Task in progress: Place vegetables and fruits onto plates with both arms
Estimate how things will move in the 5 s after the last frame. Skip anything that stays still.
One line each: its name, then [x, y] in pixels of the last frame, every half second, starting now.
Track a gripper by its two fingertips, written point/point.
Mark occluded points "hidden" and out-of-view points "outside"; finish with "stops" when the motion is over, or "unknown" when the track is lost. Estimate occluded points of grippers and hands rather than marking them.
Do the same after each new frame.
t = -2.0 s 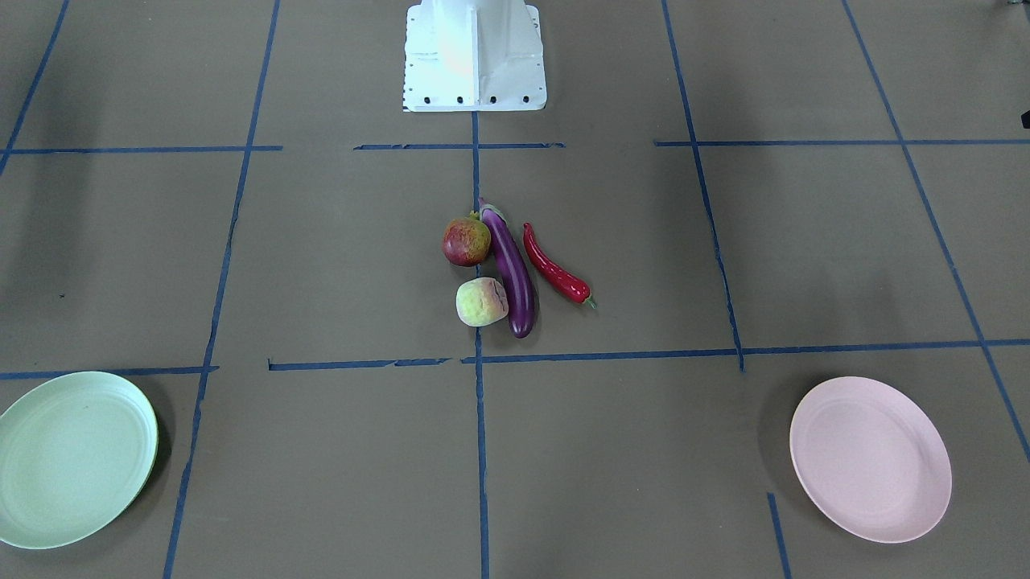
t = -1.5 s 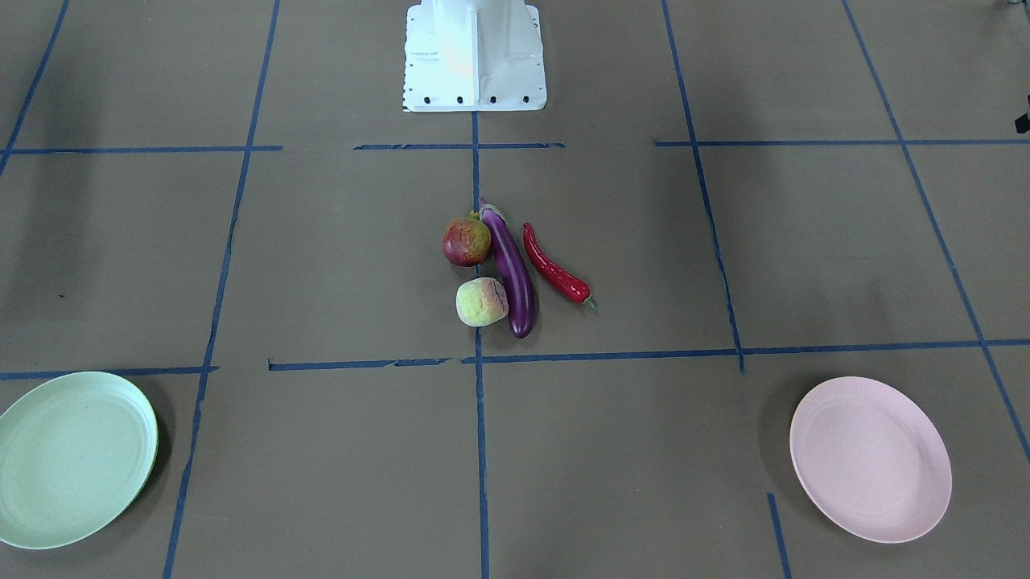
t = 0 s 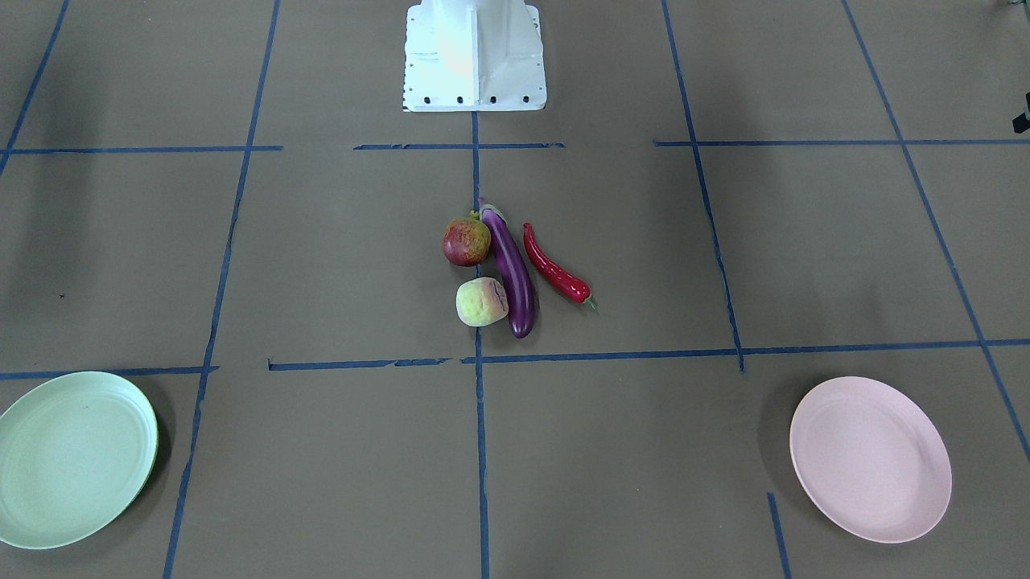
pale green-pink peach: [481, 301] [481, 301] [481, 301] [481, 301] [481, 301] [481, 301] [481, 301] [481, 301] [479, 302] [351, 349] [194, 407]
robot's right gripper: outside outside outside [145, 219]/[80, 240] [346, 259]/[285, 274] [467, 300]/[404, 308] [498, 307]/[438, 313] [501, 305]/[445, 311] [497, 310]/[451, 315] [466, 337]/[420, 340] [280, 419]/[229, 417]

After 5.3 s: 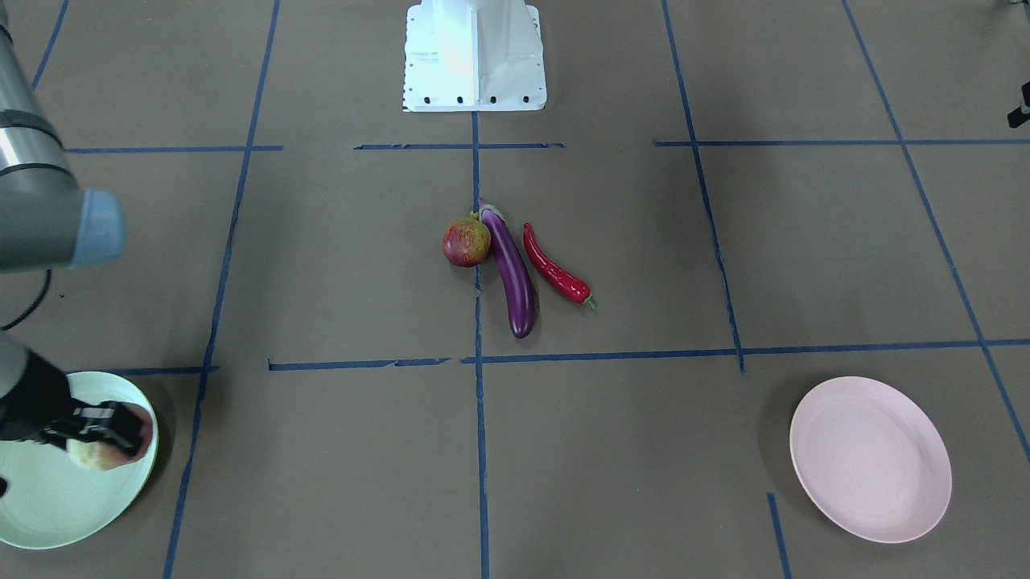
pale green-pink peach: [109, 437] [86, 439] [62, 441] stops
red chili pepper: [555, 270] [555, 270] [555, 270] [555, 270] [555, 270] [555, 270] [555, 270] [555, 270] [555, 270] [577, 283] [619, 309]
robot's left gripper: outside/[1009, 124] outside/[1009, 124] outside/[1009, 123] outside/[1006, 124] [1010, 151]/[956, 139] [851, 181]/[801, 181] [687, 228]/[641, 247] [616, 258]/[579, 291] [590, 272]/[559, 306] [581, 282]/[564, 302] [625, 320]/[613, 335]
robot's right gripper: [140, 446]/[86, 443] [62, 454]/[9, 448] [80, 450]/[24, 445] [83, 434]/[11, 431] [96, 371]/[25, 375] [103, 307]/[35, 317] [120, 268]/[58, 276] [143, 261]/[83, 268] [148, 260]/[88, 267] stops

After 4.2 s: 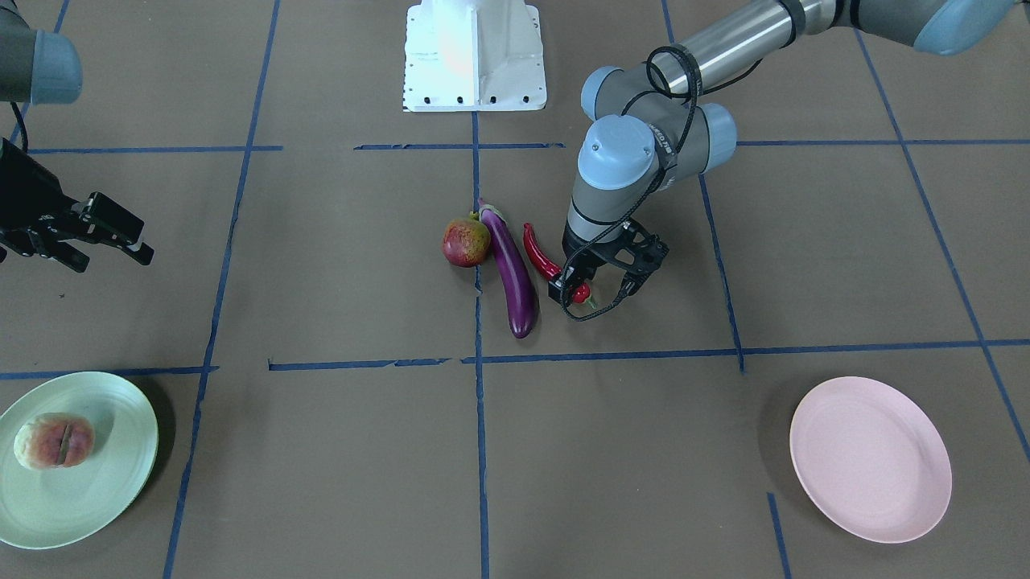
red pomegranate: [467, 241] [467, 241] [467, 241] [467, 241] [467, 241] [467, 241] [467, 241] [465, 242] [459, 245] [453, 248] [365, 289]
red chili pepper: [555, 270] [597, 296] [658, 334] [775, 411] [869, 472] stops
robot's left gripper: [586, 275]/[559, 305] [586, 294]/[574, 308] [708, 355]/[695, 371] [899, 450]/[890, 469] [916, 471]/[900, 506] [902, 456]/[882, 504] [827, 385]/[809, 429] [785, 358]/[764, 400] [748, 350]/[726, 391] [654, 320]/[622, 353] [566, 276]/[523, 296]
robot's right gripper: [149, 259]/[89, 266] [151, 254]/[91, 262] [152, 254]/[93, 261] [163, 249]/[104, 256] [192, 242]/[134, 247] [345, 237]/[290, 235] [449, 227]/[395, 219] [483, 250]/[430, 236] [486, 251]/[436, 237] [483, 253]/[443, 241] [393, 289]/[349, 277]

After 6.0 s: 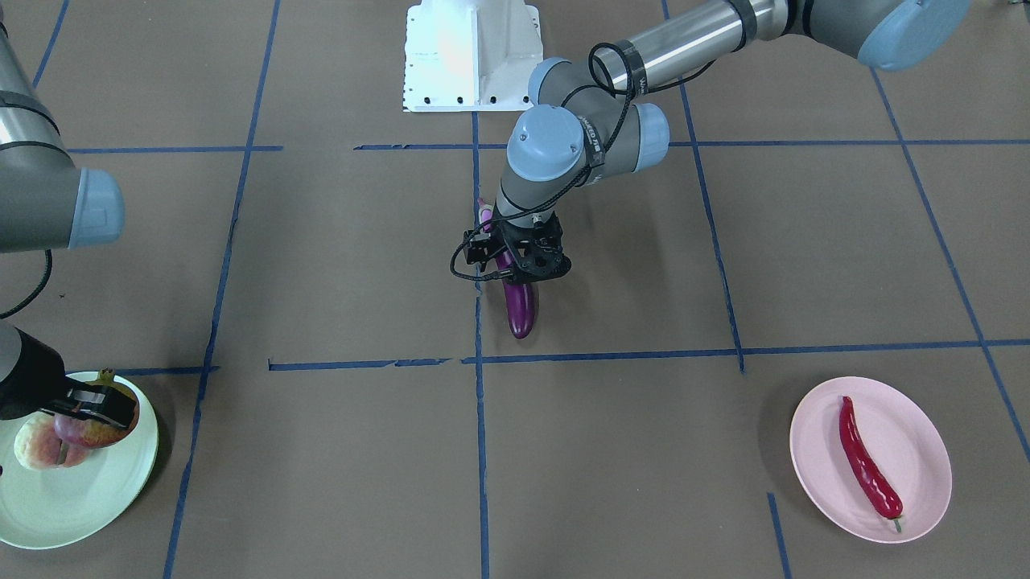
red pomegranate: [97, 413] [93, 424] [90, 435] [102, 432] [113, 427] stops
red chili pepper: [867, 466] [867, 466] [867, 466] [867, 466] [867, 466] [874, 470] [884, 475] [895, 481] stops
purple eggplant: [510, 270] [525, 295] [540, 319] [672, 381] [798, 442] [835, 461] [846, 464] [856, 466] stops
pink plate: [871, 458] [871, 458] [871, 458] [871, 458] [871, 458] [872, 463] [875, 471] [878, 478] stops
robot's left gripper: [523, 261]/[479, 268] [519, 284]/[497, 287] [545, 313]/[522, 318] [640, 368]/[619, 376] [791, 426]/[774, 439] [851, 455]/[833, 466] [864, 446]/[832, 460] [891, 441]/[840, 464] [912, 401]/[862, 418] [960, 320]/[907, 324] outside/[1002, 260]
robot's right gripper: [125, 420]/[69, 411] [118, 450]/[64, 440] [117, 443]/[65, 434] [117, 440]/[49, 427] [121, 423]/[53, 415] [137, 379]/[71, 372] [145, 366]/[81, 359] [153, 346]/[87, 339] [119, 305]/[52, 296] [18, 280]/outside outside

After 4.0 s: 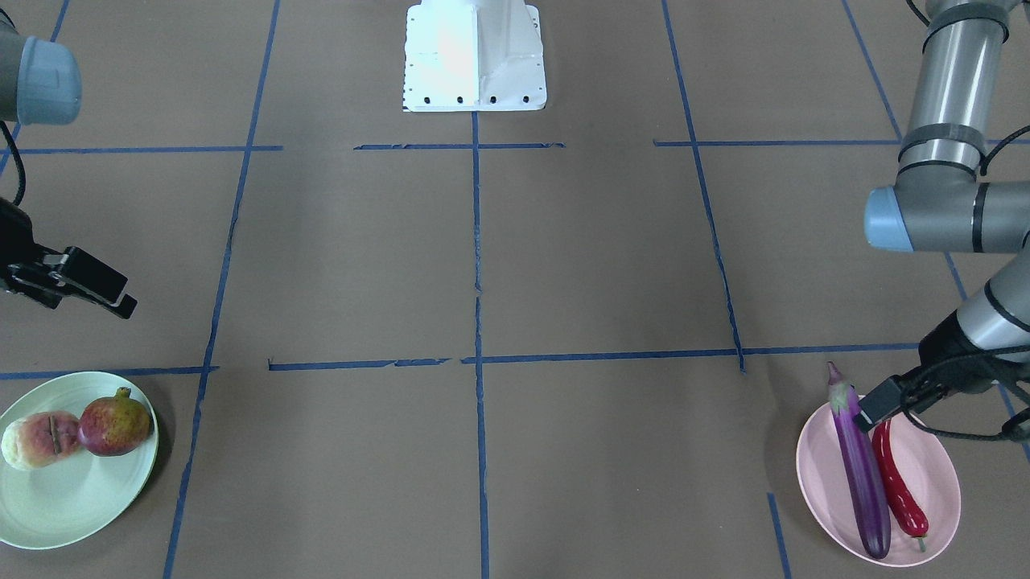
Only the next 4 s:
robot's left gripper: [909, 409]/[860, 427] [953, 327]/[900, 332] outside/[996, 265] outside outside outside/[1028, 123] outside/[1024, 115] stops
robot's right gripper: [126, 309]/[59, 300] [28, 282]/outside outside outside outside outside outside outside outside

